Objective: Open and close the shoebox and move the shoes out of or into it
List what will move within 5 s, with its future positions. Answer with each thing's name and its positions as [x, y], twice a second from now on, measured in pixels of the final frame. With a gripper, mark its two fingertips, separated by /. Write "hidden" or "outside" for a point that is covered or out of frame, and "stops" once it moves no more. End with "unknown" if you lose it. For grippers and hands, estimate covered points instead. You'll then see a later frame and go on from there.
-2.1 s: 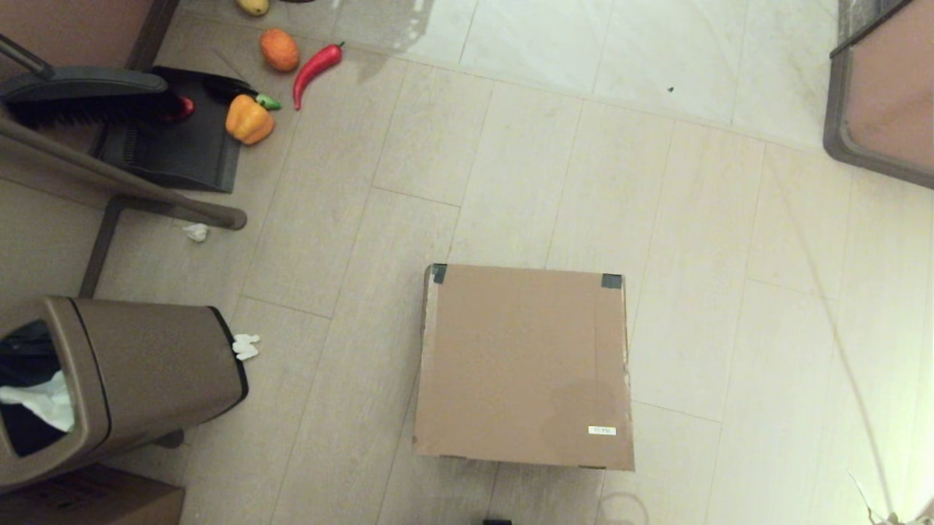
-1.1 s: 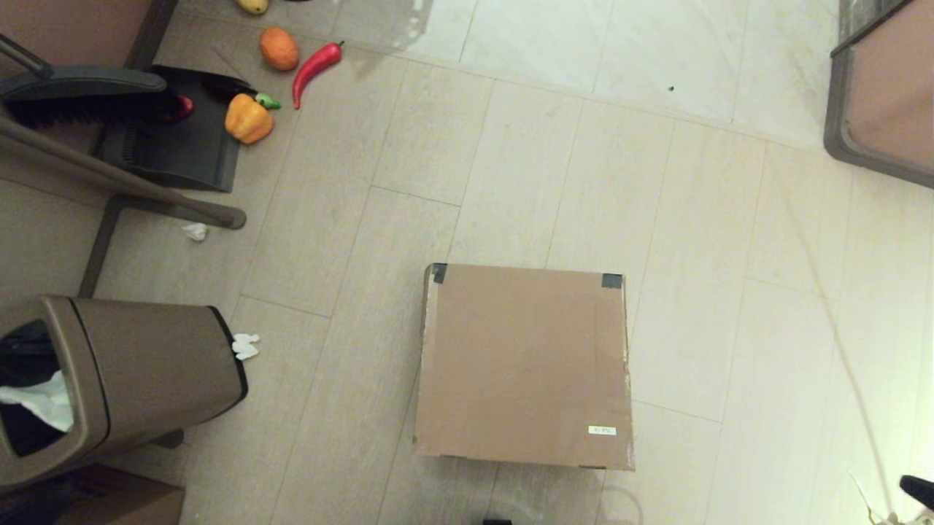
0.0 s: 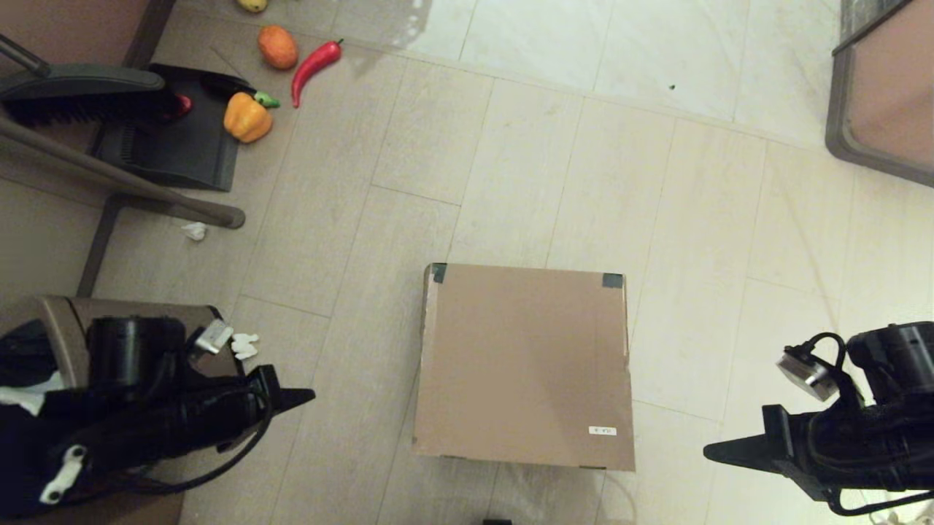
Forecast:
brown cardboard shoebox: [524, 366] [524, 366] [524, 366] [524, 366] [524, 366] [524, 366] [527, 369] [531, 378] [534, 386] [536, 380] [545, 369]
robot's left gripper: [302, 404]/[304, 403] [361, 392]/[363, 391] [395, 388]/[397, 387] [407, 385]/[408, 385] [411, 390]/[412, 389] [420, 391]/[421, 390] [414, 393]/[416, 392] [407, 401]/[409, 400] [403, 400]/[405, 400] [407, 392]/[408, 392] [412, 388]/[413, 387]
robot's right gripper: [706, 445]/[707, 446] [664, 434]/[666, 435] [648, 417]/[649, 418] [640, 411]/[641, 412] [623, 408]/[624, 409] [616, 418]/[618, 419] [624, 422]/[625, 423] [632, 430]/[633, 431] [637, 424]/[638, 425] [637, 407]/[638, 408] [646, 370]/[647, 373]

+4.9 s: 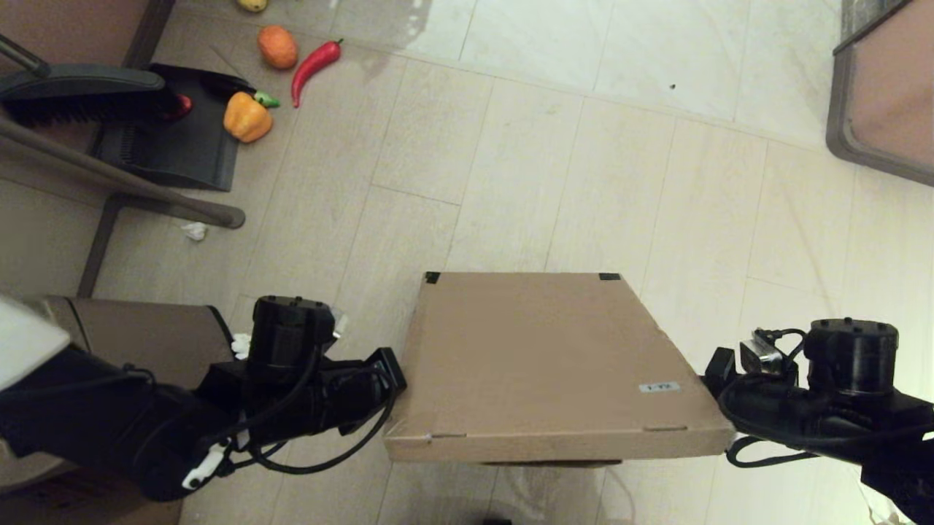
brown cardboard shoebox: [546, 373] [543, 344] [540, 315] [537, 287] [530, 290] [524, 292] stops
robot's left gripper: [412, 390]/[414, 388] [406, 365]/[407, 364] [385, 344]/[387, 343] [381, 332]/[383, 331] [358, 341]/[360, 339] [282, 332]/[284, 330] [136, 409]/[138, 407] [99, 432]/[102, 430] [97, 427]/[100, 425] [98, 428]/[101, 426] [99, 412]/[102, 410]
robot's right gripper: [644, 378]/[645, 380] [666, 334]/[665, 337] [677, 297]/[676, 299] [662, 237]/[661, 239] [652, 279]/[652, 280] [658, 358]/[660, 358] [615, 393]/[617, 393] [550, 382]/[576, 380] [528, 358]/[573, 353] [516, 344]/[566, 337] [510, 339]/[551, 334]

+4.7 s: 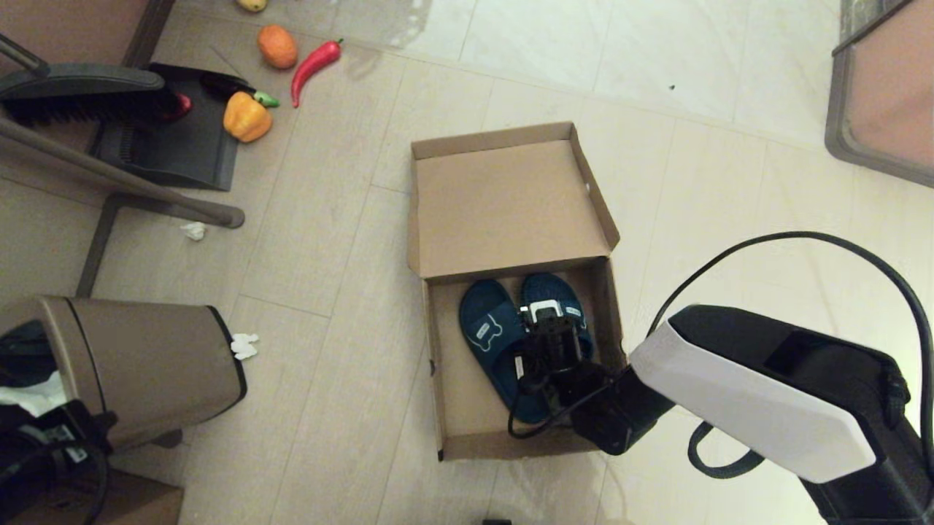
blue left-foot slipper: [504, 350] [501, 348] [498, 346] [505, 344] [511, 335] [571, 326] [631, 317] [669, 310] [663, 307] stops
blue right-foot slipper: [560, 347] [558, 346] [556, 346] [566, 347] [581, 340] [637, 337] [694, 334] [727, 332] [717, 329] [706, 327] [705, 327]
robot's left gripper: [98, 424]/[101, 423] [99, 412]/[102, 411] [102, 423]/[106, 422] [103, 449]/[106, 447] [98, 460]/[101, 458] [105, 464]/[108, 462] [110, 463]/[113, 461] [108, 464]/[111, 462] [107, 466]/[110, 464] [103, 472]/[106, 470] [92, 470]/[95, 468]
robot's right gripper: [512, 343]/[563, 336] [516, 338]/[546, 335] [524, 331]/[538, 330] [530, 326]/[542, 324] [542, 315]/[556, 313] [678, 277]/[693, 278] [724, 290]/[737, 293] [691, 300]/[708, 302] [676, 325]/[719, 331] [681, 322]/[737, 330] [672, 314]/[728, 325]

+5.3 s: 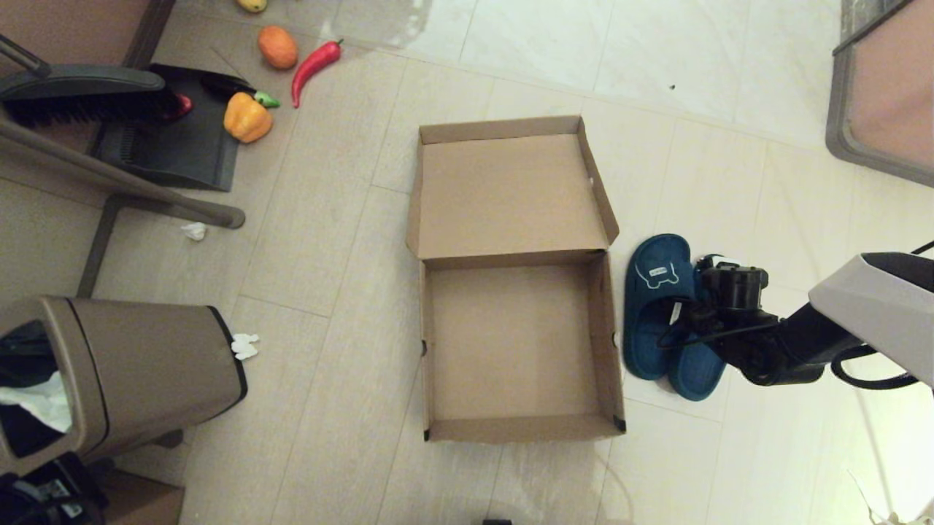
blue left-foot slipper: [657, 305] [654, 306] [655, 305] [670, 306] [655, 306] [593, 324] [532, 337] [501, 344] stops
blue right-foot slipper: [705, 327] [702, 327] [705, 327] [725, 329] [722, 329] [666, 342] [602, 352] [563, 354] [555, 358] stops
robot's left gripper: [93, 470]/[96, 468] [93, 468]/[96, 466] [91, 465]/[94, 463] [91, 470]/[95, 468] [95, 476]/[98, 474] [95, 473]/[98, 471] [90, 465]/[93, 463] [82, 447]/[85, 446] [77, 439]/[80, 437] [75, 444]/[78, 442] [77, 461]/[80, 460]
robot's right gripper: [665, 298]/[720, 310] [659, 299]/[708, 309] [671, 299]/[703, 306] [703, 302]/[710, 304] [699, 292]/[706, 293] [641, 290]/[649, 291] [565, 328]/[573, 327] [528, 338]/[535, 338] [517, 333]/[535, 333] [512, 345]/[556, 343] [537, 368]/[582, 363]

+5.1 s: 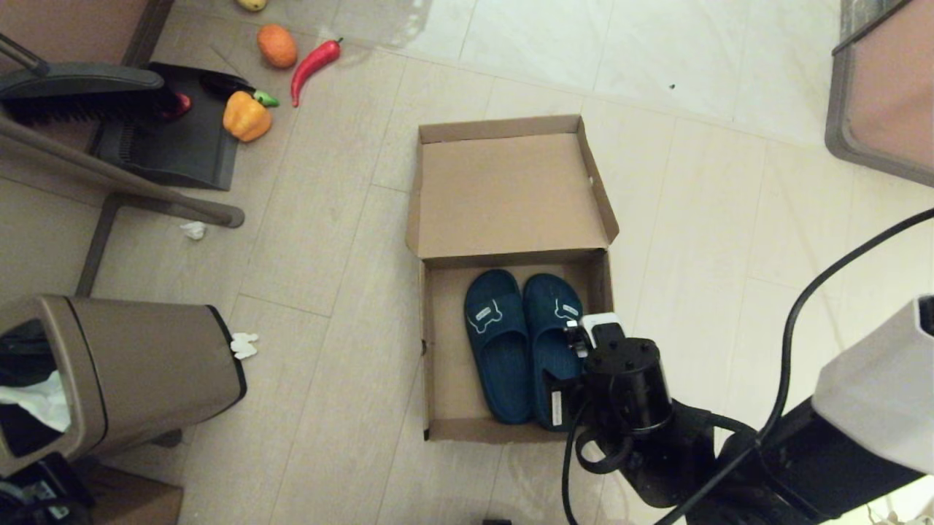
brown cardboard shoebox: [515, 281] [515, 281] [515, 281] [515, 281] [515, 281] [516, 280] [520, 279] [531, 269] [531, 250] [521, 259] [518, 261]
blue left-foot slipper: [499, 346] [499, 346] [499, 346] [499, 346] [499, 346] [499, 346] [503, 344] [518, 336] [521, 329] [513, 325] [511, 324]
blue right-foot slipper: [556, 351] [556, 351] [556, 351] [556, 351] [556, 351] [556, 351] [561, 349] [575, 339] [580, 332] [570, 324] [568, 322]
robot's left gripper: [78, 467]/[81, 465] [130, 444]/[133, 442] [245, 376]/[247, 375] [344, 289]/[345, 288] [391, 240]/[392, 239] [419, 249]/[420, 248] [430, 251]/[431, 250] [442, 252]/[442, 251] [430, 245]/[431, 244] [419, 251]/[420, 250] [419, 254]/[420, 253]
robot's right gripper: [545, 369]/[584, 364] [612, 348]/[614, 348] [708, 285]/[710, 286] [696, 236]/[697, 238] [649, 213]/[649, 215] [616, 213]/[616, 214] [600, 214]/[600, 215] [607, 202]/[606, 204] [623, 193]/[622, 194] [615, 236]/[615, 238] [630, 217]/[629, 218]

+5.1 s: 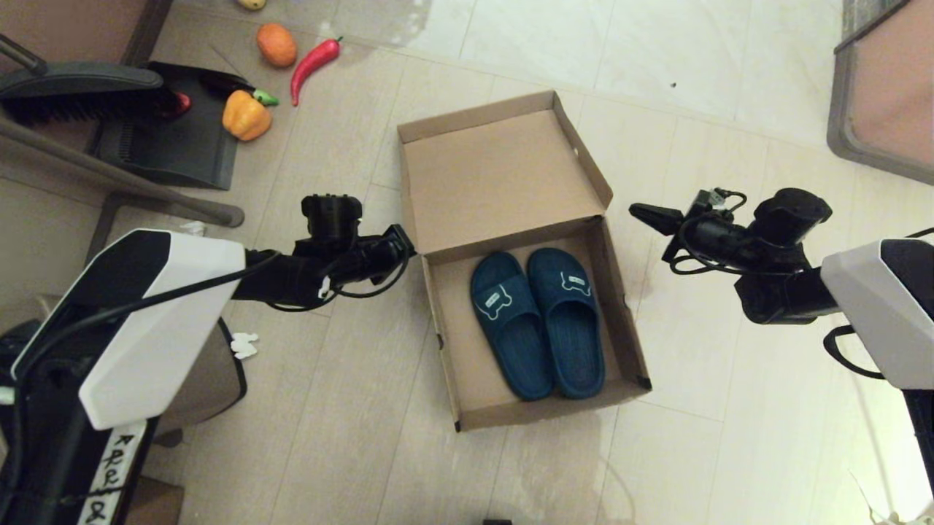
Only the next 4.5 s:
brown cardboard shoebox: [518, 261] [521, 263] [526, 266] [527, 271] [511, 275] stops
blue left-foot slipper: [511, 324] [513, 326] [519, 329] [520, 333] [498, 338] stops
blue right-foot slipper: [568, 322] [570, 324] [576, 326] [576, 330] [555, 339] stops
robot's left gripper: [419, 254]/[420, 253] [427, 261]/[428, 260] [441, 267]/[442, 266] [442, 265]/[443, 265] [402, 262]/[403, 261] [403, 261]/[404, 261] [402, 261]/[403, 260] [405, 262]/[406, 261] [418, 264]/[419, 263] [418, 266]/[419, 265]
robot's right gripper: [636, 204]/[635, 206] [617, 217]/[616, 218] [611, 232]/[611, 233] [611, 237]/[611, 238] [610, 274]/[609, 275] [609, 304]/[609, 305] [613, 315]/[613, 317] [629, 308]/[629, 309] [601, 322]/[600, 323] [627, 305]/[627, 307]

